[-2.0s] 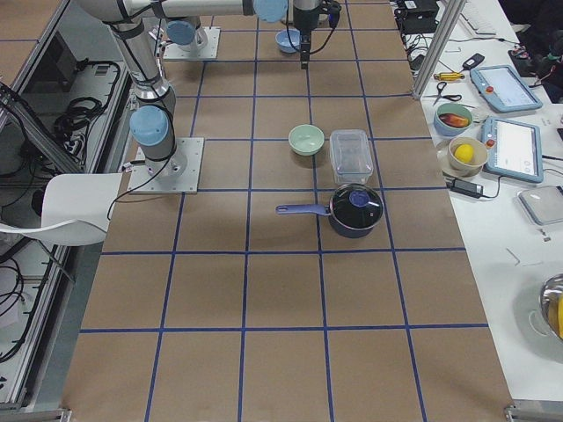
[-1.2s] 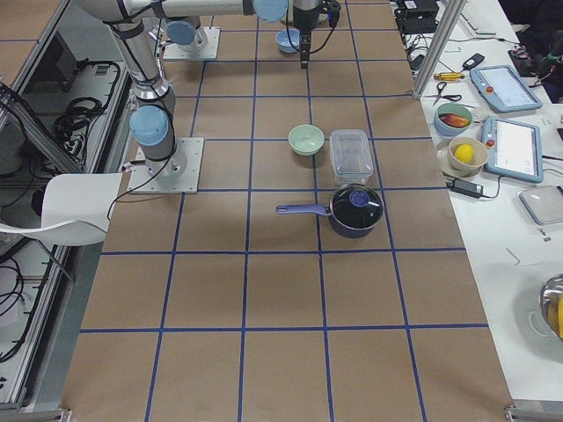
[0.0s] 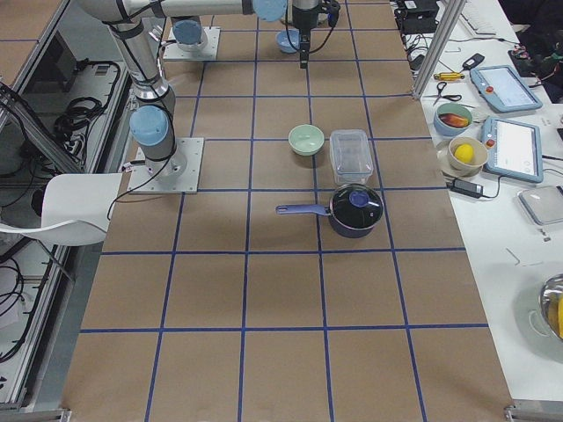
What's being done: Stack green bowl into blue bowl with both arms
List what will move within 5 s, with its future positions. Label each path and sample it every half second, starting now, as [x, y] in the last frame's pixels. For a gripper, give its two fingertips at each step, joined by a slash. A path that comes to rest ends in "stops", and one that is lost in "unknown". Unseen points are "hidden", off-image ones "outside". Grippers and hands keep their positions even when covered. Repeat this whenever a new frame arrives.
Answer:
blue bowl: [289, 41] [289, 41] [289, 41] [291, 42] [295, 47] [306, 61] [317, 75] [317, 81] [316, 85] stops
robot's left gripper: outside [286, 17]/[289, 28] [285, 28]/[287, 38] [286, 35]/[286, 37] [293, 35]/[293, 35] [307, 49]/[307, 49] [311, 69]/[312, 69] [307, 78]/[308, 78] [316, 50]/[319, 56] outside outside
robot's right gripper: [305, 51]/[304, 68] [305, 51]/[304, 68] [305, 52]/[304, 68] [305, 51]/[304, 68] [305, 51]/[304, 68] [305, 52]/[304, 68] [304, 53]/[304, 69] [304, 53]/[304, 70] [298, 69]/[298, 86] [288, 102]/[288, 118] [296, 113]/[297, 127]

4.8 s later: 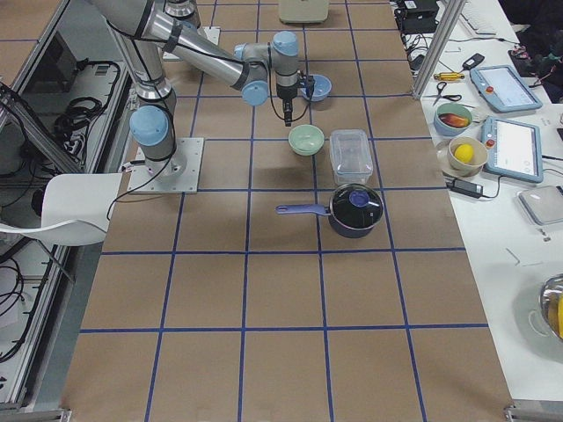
pale green bowl: [306, 140] [305, 140] [304, 140] [303, 138] [309, 114] [315, 89] [315, 84] stops
robot's right gripper: [290, 112]/[290, 127] [301, 114]/[302, 128] [300, 122]/[302, 134] [302, 129]/[302, 130] [310, 111]/[310, 112] [314, 74]/[315, 74] [310, 68]/[310, 69] [311, 65]/[312, 72] [318, 53]/[320, 67] [312, 60]/[316, 76] [304, 62]/[308, 79]

